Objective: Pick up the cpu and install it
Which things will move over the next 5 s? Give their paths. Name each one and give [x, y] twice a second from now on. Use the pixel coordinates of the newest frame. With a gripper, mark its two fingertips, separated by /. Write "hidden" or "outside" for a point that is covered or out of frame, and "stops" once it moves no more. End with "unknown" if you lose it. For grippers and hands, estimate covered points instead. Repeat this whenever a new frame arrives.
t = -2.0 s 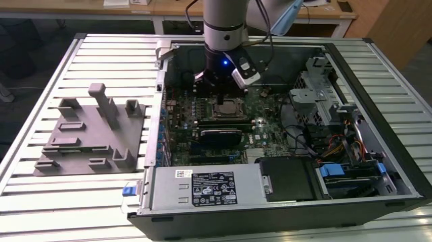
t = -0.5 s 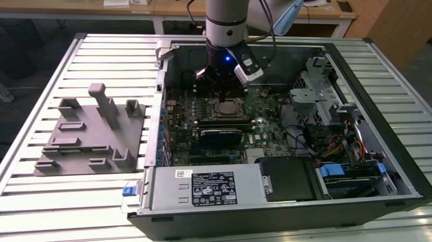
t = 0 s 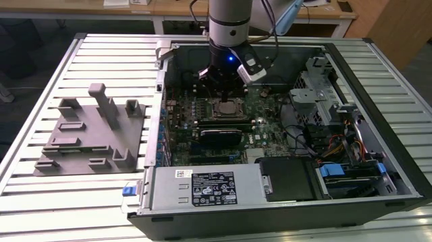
gripper: [225, 100]/[224, 100] [227, 100]/[227, 100] [229, 100]/[229, 100] [230, 100]/[230, 100] [230, 100]/[230, 100] [230, 100]/[230, 100] [227, 100]/[227, 100] [217, 100]/[217, 100] [211, 100]/[211, 100] [207, 100]/[206, 100] [205, 99]/[204, 99]

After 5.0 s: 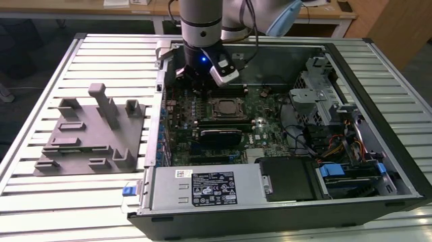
thin metal CPU socket lever: [208, 90] [208, 90] [208, 90] [208, 90] [208, 90] [208, 90] [208, 90] [208, 90] [211, 90] [214, 91] [218, 91]
gripper: [205, 99]/[204, 99] [204, 97]/[204, 97] [204, 96]/[204, 96] [205, 94]/[204, 94] [205, 93]/[204, 93] [203, 91]/[203, 91] [202, 89]/[201, 89] [201, 86]/[201, 86] [201, 84]/[201, 84] [203, 84]/[202, 84] [209, 84]/[208, 84]

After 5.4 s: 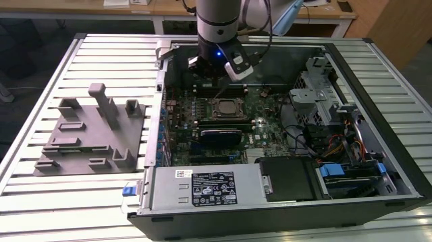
gripper: [214, 84]/[214, 84] [216, 84]/[216, 84] [217, 84]/[217, 84] [218, 85]/[218, 85] [219, 86]/[219, 86] [220, 87]/[220, 87] [221, 88]/[221, 88] [223, 89]/[223, 89] [224, 90]/[224, 90] stops

